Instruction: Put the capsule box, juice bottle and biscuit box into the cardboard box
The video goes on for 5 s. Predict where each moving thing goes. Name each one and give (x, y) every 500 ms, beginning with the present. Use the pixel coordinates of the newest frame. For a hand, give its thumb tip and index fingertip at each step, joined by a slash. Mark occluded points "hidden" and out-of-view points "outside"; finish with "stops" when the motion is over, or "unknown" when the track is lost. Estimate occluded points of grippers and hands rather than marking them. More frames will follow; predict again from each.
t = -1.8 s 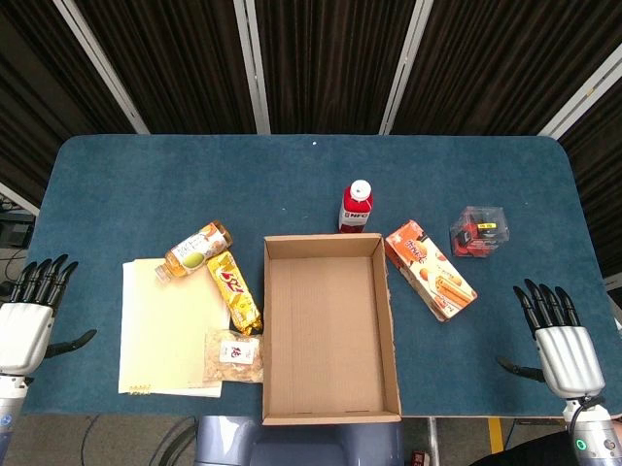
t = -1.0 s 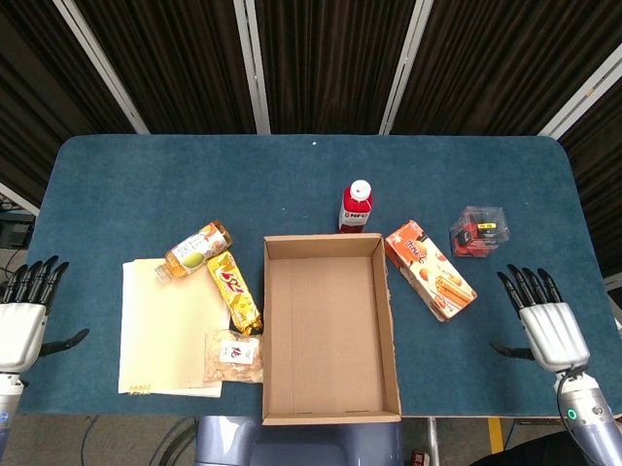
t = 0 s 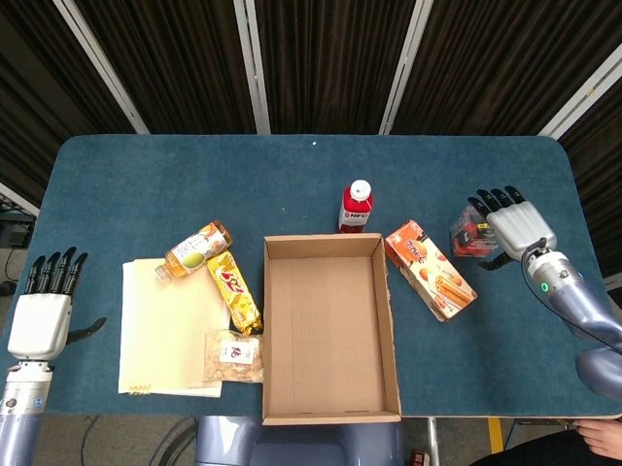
clear capsule box: (479, 232) (479, 232) (479, 232) (481, 229) (481, 223) (467, 217) (415, 225) (345, 278) (315, 291) (296, 301) (296, 304)
left robot hand: (105, 318)/(87, 254) (111, 320)/(93, 256) (112, 319)/(95, 256) (112, 318)/(95, 256) (115, 319)/(99, 256) (114, 321)/(98, 258) (113, 325)/(96, 261) (120, 330)/(105, 265) stops
right robot hand: (479, 264)/(468, 199) (474, 254)/(463, 192) (468, 247)/(460, 190) (475, 244)/(469, 194) (479, 240)/(475, 195) (469, 234)/(464, 189) (427, 248)/(411, 192) (361, 306)/(331, 246) (353, 326)/(319, 258) (347, 335)/(310, 262) (356, 302)/(322, 229)

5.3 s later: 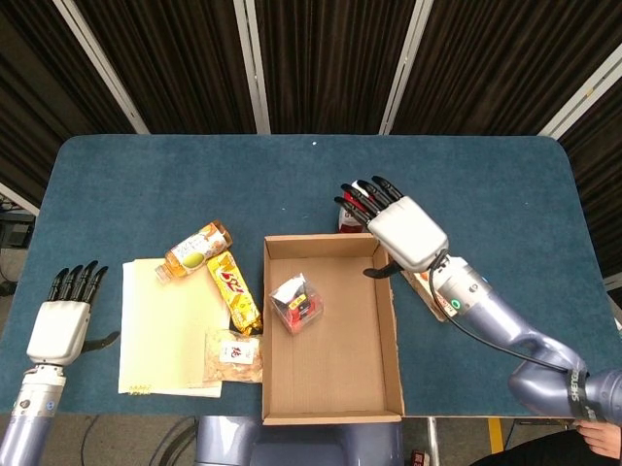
red juice bottle: (355, 211) (355, 211) (355, 211) (355, 211) (355, 211) (355, 211) (349, 209) (338, 204) (316, 223) (345, 227) (363, 236)
right robot hand: (364, 272)/(335, 199) (352, 245)/(331, 174) (346, 221)/(334, 154) (352, 222)/(344, 160) (349, 221)/(344, 170) (346, 213)/(345, 183) (339, 210)/(339, 185) (327, 208)/(327, 181) (304, 236)/(299, 202) (329, 244)/(328, 204) (347, 249)/(350, 214)

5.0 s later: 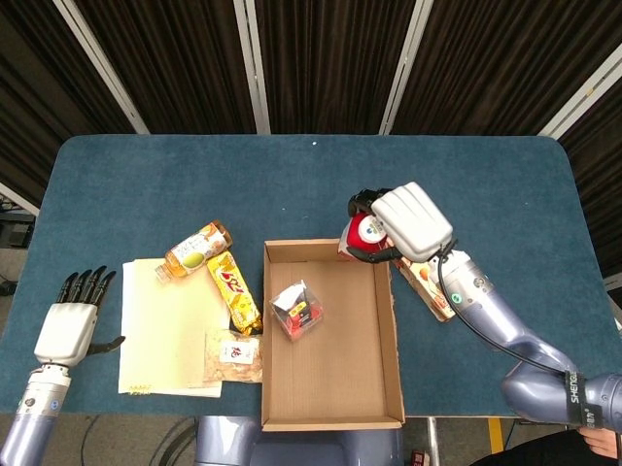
red juice bottle: (363, 236) (370, 261) (341, 356) (341, 368) stops
left robot hand: (124, 337)/(115, 272) (128, 337)/(121, 272) (128, 336)/(121, 271) (128, 337)/(120, 273) (132, 337)/(126, 274) stops
right robot hand: (347, 249)/(350, 214) (356, 268)/(357, 236) (368, 288)/(352, 215) (385, 255)/(374, 178) (432, 208)/(437, 137) (433, 206)/(444, 144) (416, 221)/(424, 162) (408, 231)/(414, 173) (401, 243)/(406, 185) (392, 257)/(394, 199) (389, 267)/(388, 208)

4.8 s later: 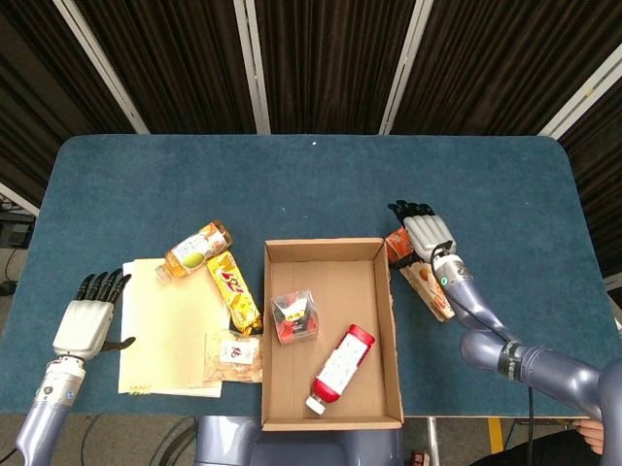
orange biscuit box: (430, 271) (429, 271) (429, 271) (429, 271) (429, 269) (429, 267) (421, 247) (398, 245) (378, 271) (365, 297) (366, 305)
left robot hand: (135, 338)/(130, 275) (132, 340)/(128, 277) (132, 341)/(128, 278) (135, 341)/(132, 278) (135, 341)/(132, 279) (134, 341)/(131, 278) (133, 340)/(129, 277) (134, 341)/(130, 277) (137, 347)/(136, 282) (135, 351)/(135, 284) (130, 354)/(130, 287)
right robot hand: (390, 265)/(389, 206) (387, 270)/(386, 212) (391, 270)/(394, 214) (401, 266)/(411, 213) (402, 264)/(412, 217) (403, 260)/(413, 215) (394, 243)/(402, 192) (368, 247)/(373, 187) (346, 272)/(351, 208) (328, 300)/(341, 236) (331, 306)/(347, 244)

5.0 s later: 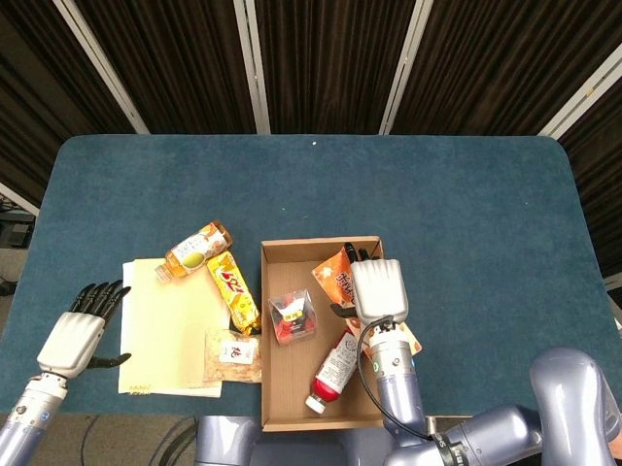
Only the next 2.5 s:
orange biscuit box: (366, 305) (373, 315) (352, 322) (344, 325) stops
left robot hand: (130, 354)/(130, 287) (131, 354)/(131, 287) (128, 356)/(128, 287) (121, 350)/(116, 282) (123, 349)/(118, 281) (126, 350)/(121, 283)
right robot hand: (331, 306)/(347, 244) (336, 320)/(345, 247) (329, 324)/(335, 249) (339, 309)/(346, 230) (397, 284)/(409, 201) (477, 343)/(497, 271)

